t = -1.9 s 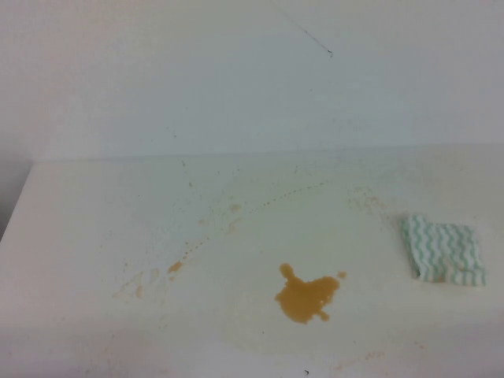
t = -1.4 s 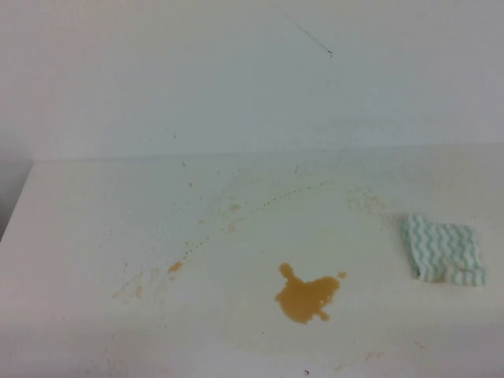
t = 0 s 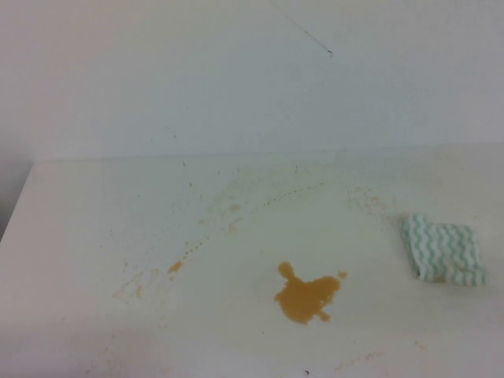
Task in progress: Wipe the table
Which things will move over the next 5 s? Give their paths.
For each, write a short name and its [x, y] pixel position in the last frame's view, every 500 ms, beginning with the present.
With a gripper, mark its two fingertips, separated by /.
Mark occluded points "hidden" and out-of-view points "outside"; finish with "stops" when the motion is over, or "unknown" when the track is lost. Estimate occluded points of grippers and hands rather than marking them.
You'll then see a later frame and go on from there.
green and white cloth: [443, 251] [443, 251] [443, 251] [443, 251] [443, 251] [435, 252] [383, 262] [341, 281] [303, 301] [300, 274] [338, 259]
black robot gripper: outside outside [476, 261]/[499, 253] [431, 265]/[470, 253] [418, 272]/[458, 261] [423, 268]/[444, 262] [377, 280]/[393, 273] [335, 300]/[351, 292] [298, 321]/[313, 312] [297, 291]/[310, 283] [333, 274]/[349, 268]

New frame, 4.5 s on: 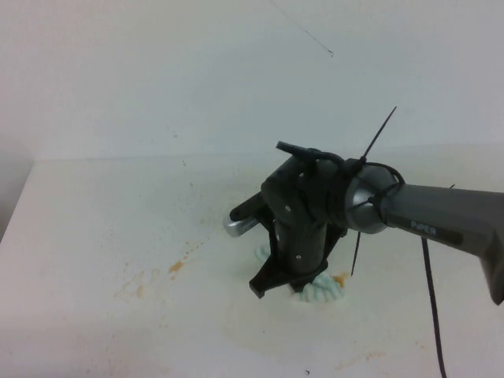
green and white cloth: [300, 274] [338, 259] [377, 255] [414, 261] [424, 270] [413, 272] [406, 284] stops
black robot gripper: [297, 291]/[310, 283] [333, 274]/[349, 268] [373, 270]/[390, 264] [411, 275]/[433, 268] [429, 253]/[469, 249] [461, 198]/[484, 201] outside outside outside outside outside

